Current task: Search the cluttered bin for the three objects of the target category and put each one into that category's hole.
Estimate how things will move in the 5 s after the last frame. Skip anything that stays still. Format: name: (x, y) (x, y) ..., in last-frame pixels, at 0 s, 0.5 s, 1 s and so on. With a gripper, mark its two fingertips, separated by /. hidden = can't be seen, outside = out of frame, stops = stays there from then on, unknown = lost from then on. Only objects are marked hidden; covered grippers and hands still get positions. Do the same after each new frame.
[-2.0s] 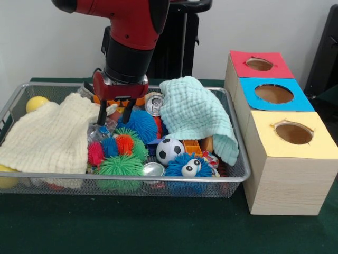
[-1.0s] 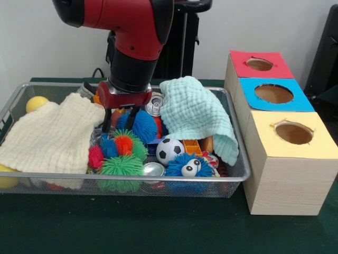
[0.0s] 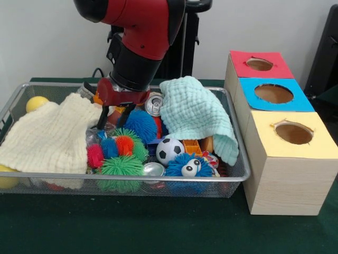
crushed clear plastic bottle: (98, 137) (96, 134) (95, 132) (93, 134) (92, 137) (91, 138) (91, 138) (91, 136) (96, 133) stops
cream cloth: (52, 140) (51, 139) (50, 138) (46, 135) (46, 136) (46, 137) (46, 137) (46, 137) (49, 137) stops
gripper: (116, 127)/(102, 129) (106, 126)/(91, 128) (98, 129)/(83, 131) (86, 130)/(86, 130) (85, 133)/(85, 133) (83, 133)/(83, 133) (83, 133)/(83, 133) (86, 130)/(86, 130) (98, 113)/(98, 113) (114, 100)/(114, 100) (129, 100)/(129, 100)

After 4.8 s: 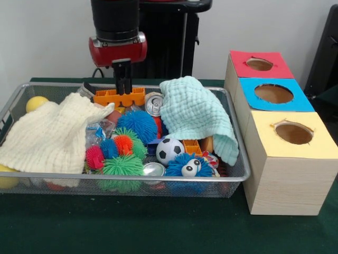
gripper: (121, 95)/(121, 95) (135, 104)/(135, 104) (137, 106)/(137, 106) (129, 108)/(129, 108) (119, 112)/(119, 112) (113, 114)/(113, 114) (119, 113)/(104, 116) (119, 117)/(104, 119) (118, 124)/(104, 127) (114, 125)/(100, 128) (107, 128)/(93, 131)

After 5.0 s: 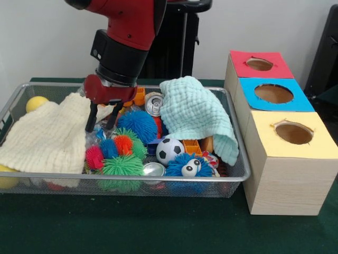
crushed clear plastic bottle: (96, 135) (94, 142) (96, 143) (96, 141) (96, 138) (96, 135) stops
gripper: (106, 129)/(92, 131) (103, 138)/(88, 141) (95, 141)/(95, 141) (95, 141)/(95, 141) (92, 133)/(92, 133) (75, 100)/(75, 100) (82, 90)/(82, 90) (108, 102)/(108, 102) (113, 114)/(113, 114) (110, 120)/(110, 120) (113, 121)/(113, 121)

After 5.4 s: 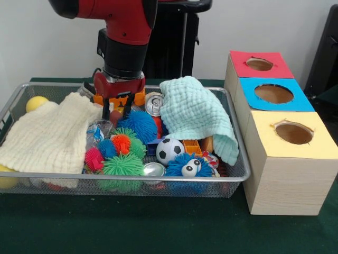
gripper: (117, 121)/(112, 122) (125, 120)/(112, 124) (126, 117)/(113, 120) (120, 111)/(107, 114) (113, 109)/(101, 111) (110, 113)/(98, 115) (110, 116)/(99, 118) (104, 115)/(92, 117) (106, 117)/(94, 119) (107, 118)/(96, 120) (110, 119)/(100, 122)

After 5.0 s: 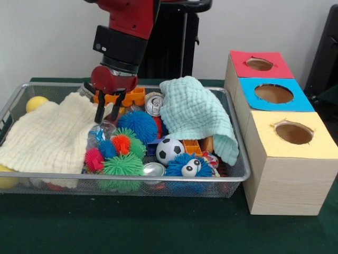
gripper: (111, 120)/(100, 122) (106, 123)/(96, 125) (106, 126)/(96, 128) (107, 126)/(96, 129) (97, 127)/(97, 127) (97, 129)/(96, 129) (96, 129)/(90, 130) (101, 130)/(87, 131) (101, 130)/(88, 131) (106, 131)/(93, 132) (113, 133)/(100, 134)

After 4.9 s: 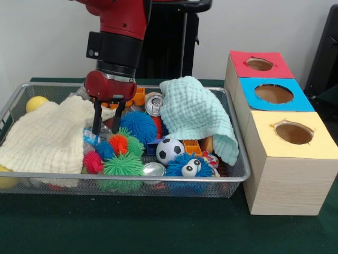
crushed clear plastic bottle: (93, 139) (88, 137) (89, 137) (89, 139) (90, 140) (90, 140) (90, 140) (89, 139) (87, 137) (79, 125) (62, 94)
cream cloth: (51, 139) (50, 136) (49, 136) (50, 137) (50, 138) (50, 138) (50, 138) (50, 138) (49, 136) (45, 130) (38, 109)
gripper: (112, 132)/(99, 134) (107, 133)/(106, 133) (104, 132)/(104, 132) (104, 131)/(104, 131) (110, 131)/(98, 132) (110, 132)/(98, 133) (103, 133)/(92, 135) (97, 132)/(94, 133) (94, 132)/(93, 132) (87, 123)/(85, 123) (67, 75)/(64, 75)

